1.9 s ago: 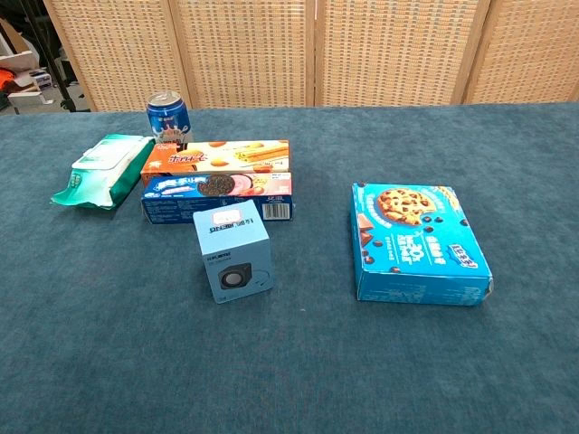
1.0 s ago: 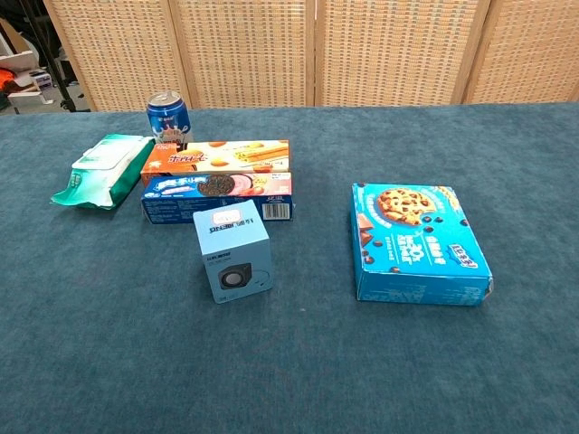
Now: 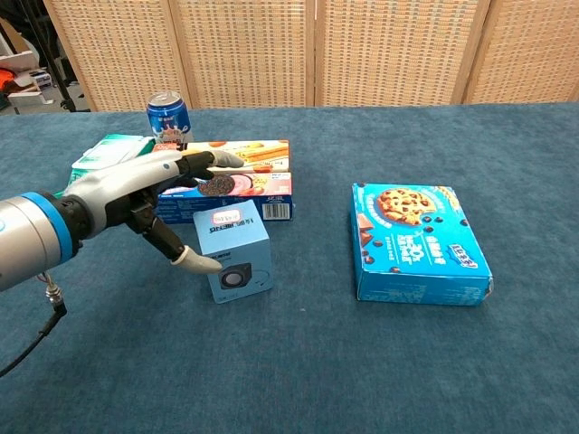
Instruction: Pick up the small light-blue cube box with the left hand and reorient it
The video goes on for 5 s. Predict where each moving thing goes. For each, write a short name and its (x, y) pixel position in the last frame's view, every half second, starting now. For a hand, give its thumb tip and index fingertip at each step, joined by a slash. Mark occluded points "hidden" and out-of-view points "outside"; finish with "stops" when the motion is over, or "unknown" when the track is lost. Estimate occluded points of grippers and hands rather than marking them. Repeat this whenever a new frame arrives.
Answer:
small light-blue cube box: (233, 251) (230, 248) (203, 230) (82, 238) (3, 298) (17, 283) (15, 279) (14, 278) (14, 278) (5, 275) (35, 236)
left robot hand: (222, 268)/(243, 164) (240, 259)/(245, 182) (205, 241)/(224, 178) (70, 250)/(121, 182) (0, 310)/(39, 245) (0, 300)/(57, 236) (0, 269)/(21, 167) (0, 288)/(28, 185) (0, 307)/(65, 210) (0, 296)/(31, 233) (10, 259)/(47, 191)

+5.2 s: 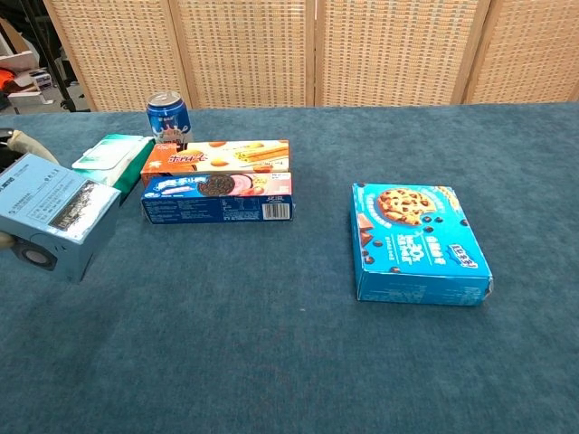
small light-blue cube box: (51, 217) (95, 250) (81, 274) (74, 275) (74, 275) (72, 273) (68, 259) (66, 202) (86, 226) (98, 246) (92, 263)
left robot hand: (14, 241)/(59, 167) (69, 270)/(100, 203) (54, 297)/(92, 231) (5, 301)/(61, 175) (48, 304)/(112, 193) (66, 307)/(120, 216) (64, 291)/(98, 222) (60, 229)/(71, 153) (74, 244)/(90, 177) (87, 266)/(105, 199) (54, 268)/(83, 163)

